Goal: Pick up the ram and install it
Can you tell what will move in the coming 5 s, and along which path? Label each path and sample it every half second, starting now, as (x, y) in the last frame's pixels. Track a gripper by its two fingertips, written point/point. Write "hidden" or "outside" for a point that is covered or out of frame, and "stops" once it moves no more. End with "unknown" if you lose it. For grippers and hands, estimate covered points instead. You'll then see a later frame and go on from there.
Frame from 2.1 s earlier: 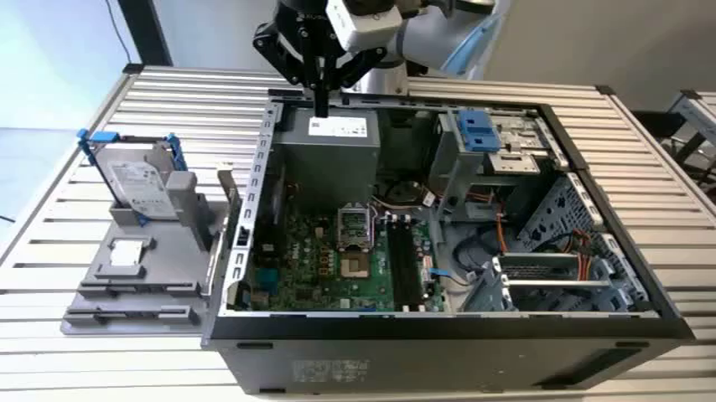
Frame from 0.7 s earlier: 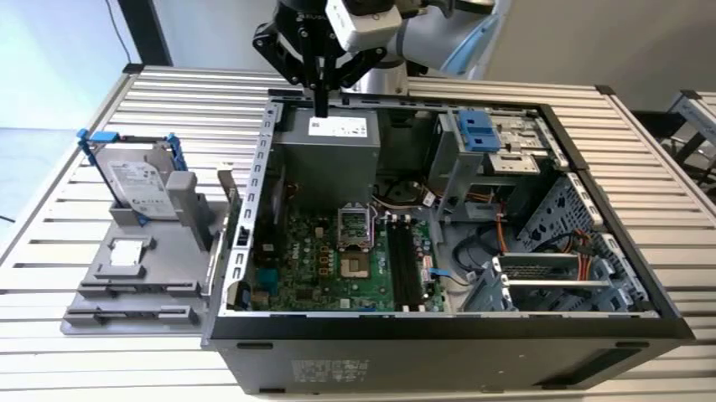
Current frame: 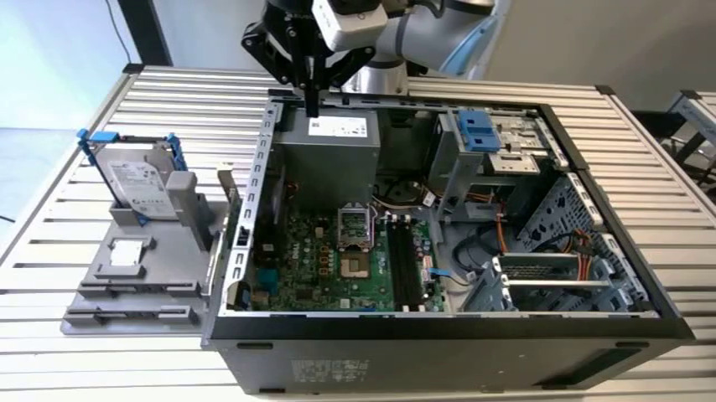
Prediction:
gripper: (314, 111)/(314, 111) (305, 111)/(305, 111) (295, 111)/(295, 111) (285, 110)/(285, 110) (278, 110)/(278, 110) (272, 110)/(272, 110) (262, 110)/(262, 110) (251, 109)/(251, 109) (240, 109)/(240, 109) (229, 109)/(229, 109) (215, 108)/(215, 108)

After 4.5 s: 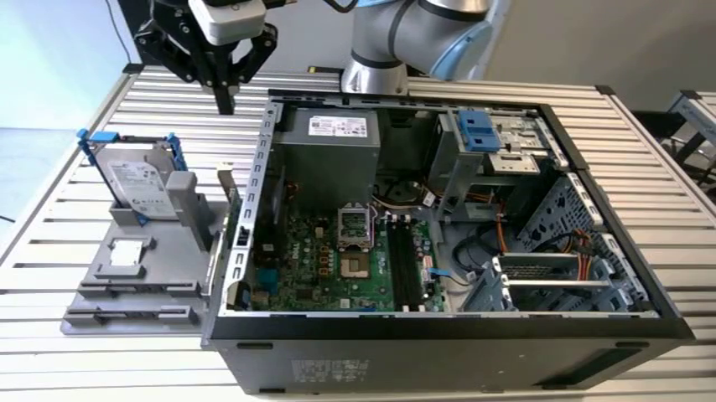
gripper: (229, 109)/(229, 109) (215, 108)/(215, 108) (201, 108)/(201, 108) (188, 107)/(188, 107) (175, 107)/(175, 107) (163, 107)/(163, 107) (151, 106)/(151, 106) (139, 106)/(139, 106) (127, 105)/(127, 105) stops

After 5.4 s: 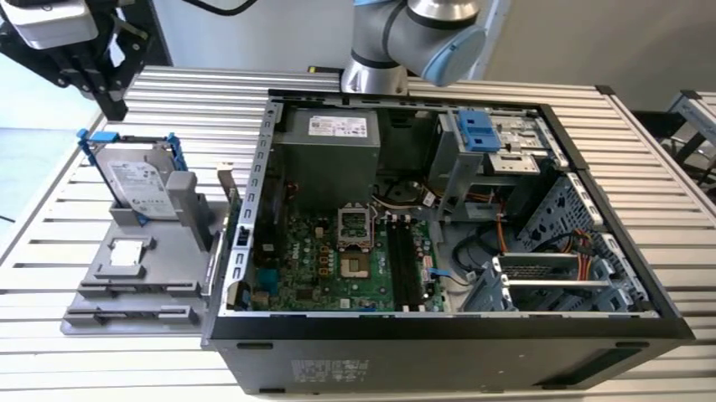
gripper: (119, 114)/(119, 114) (113, 121)/(113, 121) (107, 129)/(107, 129) (100, 136)/(100, 136) (92, 144)/(92, 144) (85, 153)/(85, 153) (77, 161)/(77, 161) (69, 172)/(69, 172) (61, 184)/(61, 184) (53, 195)/(53, 195) (49, 201)/(49, 201)

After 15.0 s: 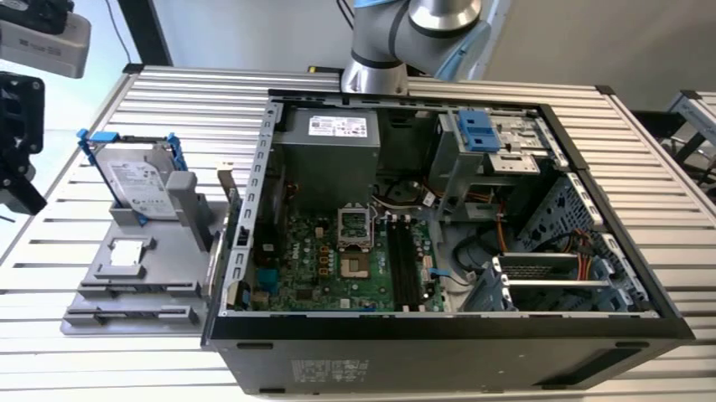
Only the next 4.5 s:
gripper: (32, 205)/(32, 205) (31, 206)/(31, 206) (30, 206)/(30, 206) (31, 207)/(31, 207) (35, 207)/(35, 207) (35, 207)/(35, 207) (35, 207)/(35, 207) (48, 160)/outside stops

